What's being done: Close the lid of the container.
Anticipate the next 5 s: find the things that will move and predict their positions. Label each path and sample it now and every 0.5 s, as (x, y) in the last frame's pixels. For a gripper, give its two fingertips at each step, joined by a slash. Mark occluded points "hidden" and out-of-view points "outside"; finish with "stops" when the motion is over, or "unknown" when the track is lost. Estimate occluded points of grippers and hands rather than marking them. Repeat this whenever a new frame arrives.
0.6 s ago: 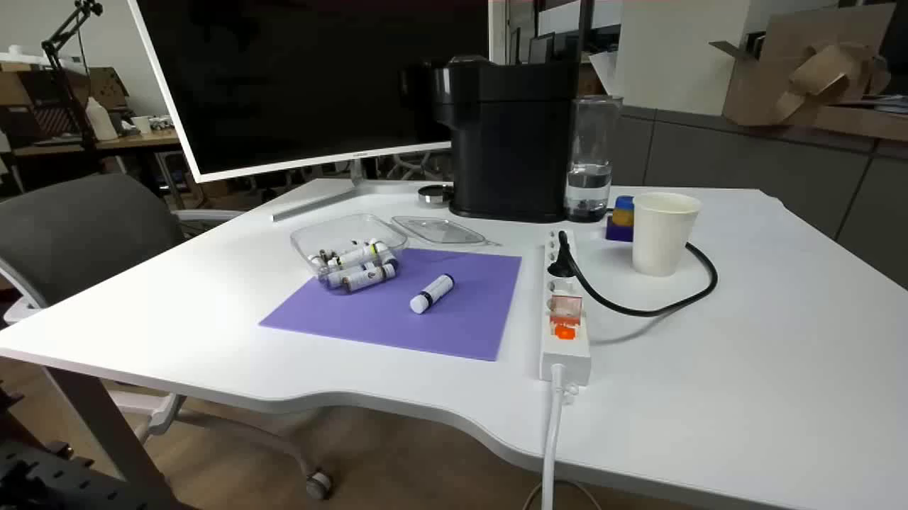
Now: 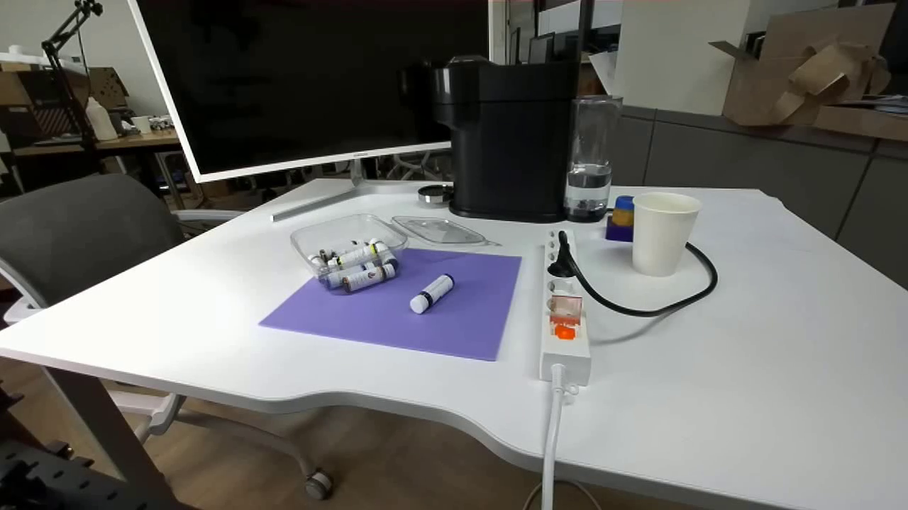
black robot gripper: outside outside (345, 53)/(426, 72) (411, 124)/(481, 143) (417, 141)/(479, 163) (451, 152)/(507, 182) (470, 177)/(519, 215) (455, 204)/(497, 236) (446, 217)/(485, 247) (442, 221)/(479, 249) (437, 219)/(475, 247)

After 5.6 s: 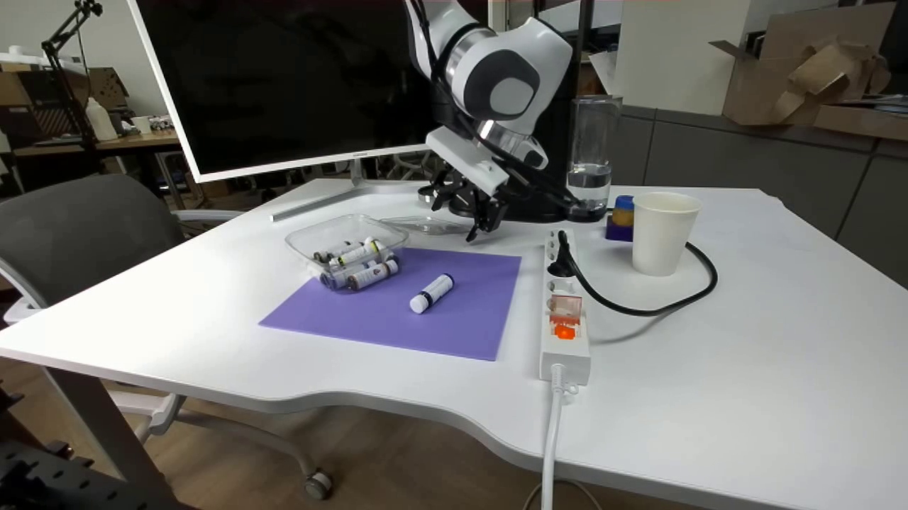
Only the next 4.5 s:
clear plastic hinged lid: (427, 224) (416, 212) (406, 191) (398, 183) (393, 183) (387, 184) (379, 181) (365, 175) (355, 184) (350, 220)
black robot gripper: (430, 211)/(470, 239) (411, 190)/(451, 224) (385, 174)/(433, 208) (374, 170)/(425, 202) (365, 173)/(418, 198) (359, 177)/(414, 194) (350, 176)/(406, 186) (333, 168)/(393, 175) (312, 162)/(373, 168) (295, 158)/(360, 165)

